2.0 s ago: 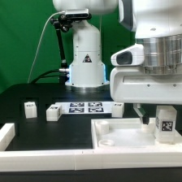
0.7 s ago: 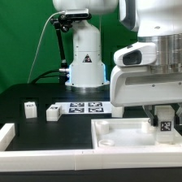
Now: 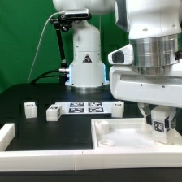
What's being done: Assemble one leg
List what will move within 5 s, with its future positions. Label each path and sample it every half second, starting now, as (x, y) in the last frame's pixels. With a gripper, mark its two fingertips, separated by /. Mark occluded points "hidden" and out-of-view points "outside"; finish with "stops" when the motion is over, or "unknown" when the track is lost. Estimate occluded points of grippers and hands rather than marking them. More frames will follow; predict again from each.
gripper: (153, 124)/(167, 126) (154, 122)/(162, 127) (156, 121)/(158, 127) (156, 119)/(160, 130) (149, 119)/(166, 130) (145, 121)/(174, 128) (145, 123)/(179, 125) (149, 125)/(171, 125) (152, 125)/(167, 125) (152, 125)/(165, 127) (157, 126)/(165, 130)

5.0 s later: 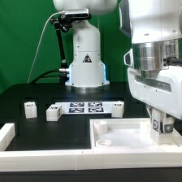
gripper: (157, 126)/(165, 130) (163, 125)/(165, 130) (166, 123)/(165, 133) (157, 120)/(170, 131) (147, 123)/(175, 130) (144, 125)/(178, 129) (154, 126)/(167, 128) (156, 126)/(167, 129) (159, 125)/(164, 130) (162, 125)/(160, 130) (163, 124)/(160, 131)

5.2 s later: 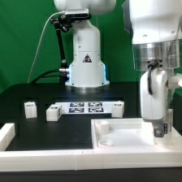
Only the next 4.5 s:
white table leg with marker tags: (163, 127) (163, 127) (163, 127) (163, 127) (162, 127) (158, 127) stops
white square tabletop: (134, 136) (134, 136) (134, 136) (134, 136) (133, 136) (131, 135) (132, 135) (131, 135) stops
gripper: (164, 122)/(160, 133) (157, 121)/(166, 133) (149, 121)/(174, 130) (142, 123)/(175, 128) (145, 124)/(168, 126) (149, 124)/(163, 126) (150, 123)/(159, 127) (155, 122)/(156, 127) (157, 121)/(155, 126) (158, 119)/(154, 128)

